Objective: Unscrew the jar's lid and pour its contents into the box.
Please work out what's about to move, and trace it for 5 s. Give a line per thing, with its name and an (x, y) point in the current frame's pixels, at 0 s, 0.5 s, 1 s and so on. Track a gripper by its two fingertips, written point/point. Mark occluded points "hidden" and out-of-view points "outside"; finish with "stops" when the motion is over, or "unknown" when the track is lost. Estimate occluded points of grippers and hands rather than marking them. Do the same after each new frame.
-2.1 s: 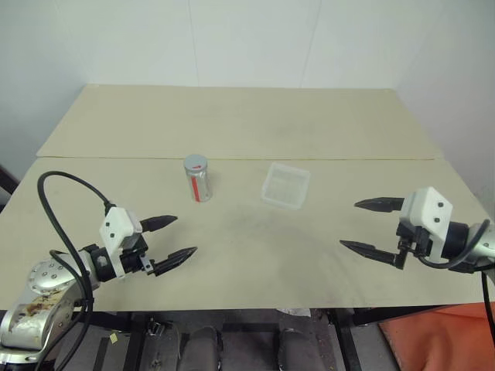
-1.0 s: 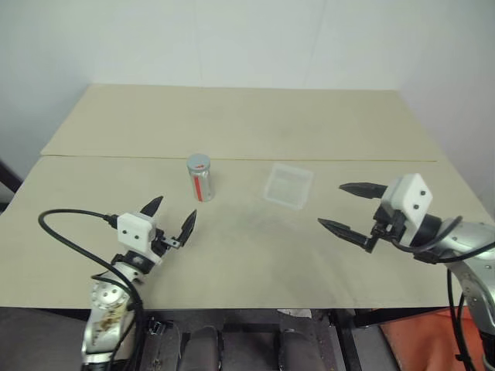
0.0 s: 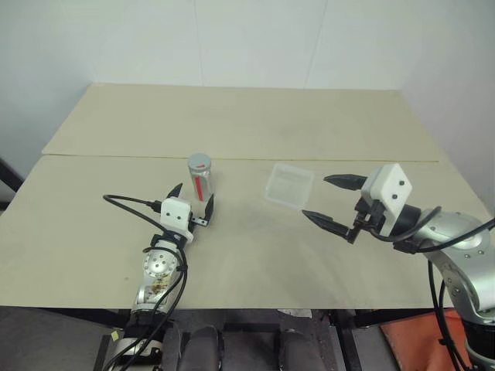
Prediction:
silver jar with red stripe: (202, 181) (202, 181) (202, 181) (206, 181) (224, 183) (243, 185) (257, 186) (255, 184) (254, 183) (254, 183) (253, 187)
gray lid with red mark: (200, 162) (200, 162) (200, 162) (204, 163) (224, 165) (245, 167) (259, 169) (257, 167) (256, 165) (256, 166) (255, 170)
left gripper: (183, 182)/(213, 193) (187, 176)/(217, 187) (188, 170)/(218, 179) (193, 167)/(222, 175) (215, 170)/(239, 180) (236, 173)/(255, 185) (252, 175)/(268, 188) (251, 174)/(267, 186) (250, 173)/(266, 185) (250, 173)/(266, 186) (248, 177)/(265, 190)
right gripper: (323, 179)/(302, 210) (325, 181)/(303, 212) (327, 183)/(304, 214) (324, 182)/(300, 212) (306, 171)/(279, 196) (288, 160)/(257, 181) (274, 155)/(240, 173) (273, 155)/(240, 170) (271, 155)/(240, 168) (265, 156)/(240, 168) (263, 160)/(240, 174)

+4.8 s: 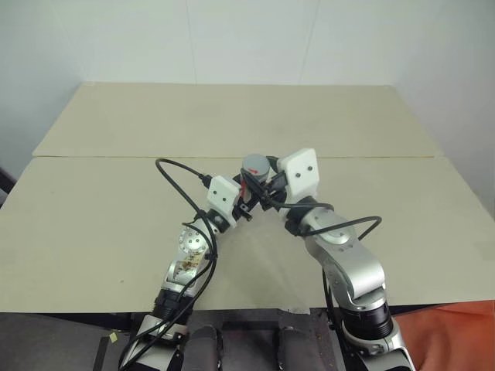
silver jar with red stripe: (254, 183) (251, 192) (255, 203) (261, 211) (262, 211) (268, 210) (267, 204) (266, 202) (264, 202) (261, 200) (260, 200)
gray lid with red mark: (255, 166) (254, 175) (257, 186) (263, 194) (265, 195) (269, 193) (269, 187) (268, 185) (266, 186) (262, 184) (261, 184)
left gripper: (249, 174)/(265, 186) (247, 181)/(264, 196) (251, 191)/(269, 206) (257, 198)/(276, 214) (258, 198)/(278, 213) (262, 196)/(283, 212) (260, 191)/(279, 207) (259, 189)/(277, 206) (258, 190)/(276, 207) stops
right gripper: (265, 157)/(241, 169) (261, 164)/(239, 182) (259, 172)/(247, 196) (258, 179)/(258, 208) (256, 181)/(262, 209) (269, 181)/(272, 223) (264, 168)/(252, 204) (265, 162)/(246, 194) (270, 164)/(251, 194) (282, 170)/(263, 199) (283, 172)/(265, 205)

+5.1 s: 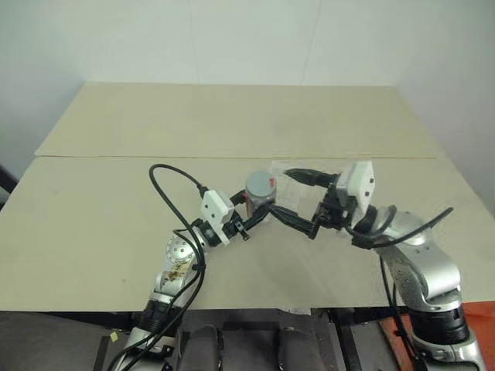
silver jar with red stripe: (260, 200) (264, 203) (265, 204) (265, 204) (262, 204) (263, 204) (264, 204) (265, 204) (265, 204) (262, 205) (264, 209)
gray lid with red mark: (261, 184) (266, 187) (268, 188) (267, 189) (264, 189) (264, 189) (266, 189) (267, 189) (266, 189) (264, 189) (265, 195)
right gripper: (283, 172)/(265, 206) (271, 165)/(251, 196) (272, 166)/(250, 196) (280, 172)/(258, 202) (297, 175)/(274, 202) (290, 172)/(270, 204) (270, 165)/(249, 196) (265, 164)/(244, 194) (280, 172)/(260, 203) (292, 178)/(272, 207) (283, 180)/(268, 214)

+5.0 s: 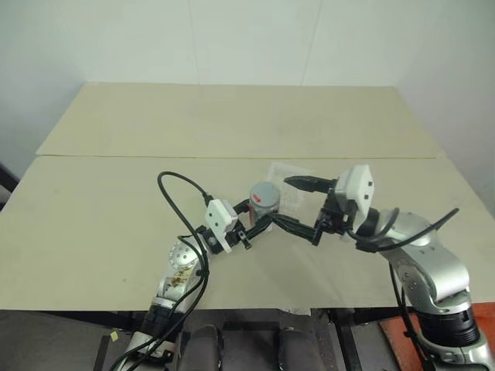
silver jar with red stripe: (264, 209) (265, 209) (265, 209) (265, 209) (265, 209) (265, 209) (265, 197) (264, 165) (269, 145) (273, 145) (278, 144)
gray lid with red mark: (265, 195) (265, 194) (265, 194) (265, 194) (265, 194) (268, 193) (286, 192) (325, 196) (353, 203) stops
left gripper: (258, 198)/(277, 212) (258, 197)/(277, 212) (258, 197)/(277, 212) (258, 197)/(277, 212) (258, 197)/(277, 212) (259, 197)/(278, 212) (261, 186)/(276, 200) (265, 155)/(270, 170) (272, 135)/(273, 151) (278, 137)/(282, 147) (285, 139)/(292, 143)
right gripper: (283, 180)/(268, 214) (268, 175)/(250, 208) (267, 178)/(249, 207) (266, 179)/(250, 205) (264, 181)/(251, 204) (266, 180)/(254, 202) (286, 181)/(271, 199) (328, 186)/(308, 198) (359, 193)/(333, 202) stops

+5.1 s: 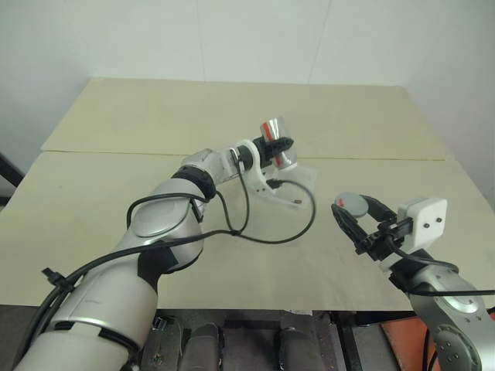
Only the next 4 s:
silver jar with red stripe: (278, 144) (251, 144) (224, 185) (222, 200) stops
gray lid with red mark: (351, 206) (349, 206) (326, 205) (315, 208) (315, 210) (316, 214) (322, 234) (331, 254) (332, 259)
left gripper: (286, 139)/(294, 142) (246, 135)/(261, 150) (215, 177)/(236, 182) (213, 193)/(234, 195) (212, 194)/(236, 198) (204, 199)/(233, 211) (189, 214)/(213, 236) (200, 220)/(217, 251) (195, 227)/(212, 258)
right gripper: (358, 196)/(332, 204) (356, 196)/(329, 206) (332, 196)/(308, 206) (319, 198)/(299, 210) (319, 200)/(298, 212) (319, 204)/(299, 217) (325, 224)/(307, 238) (336, 242)/(318, 260) (352, 247)/(331, 269)

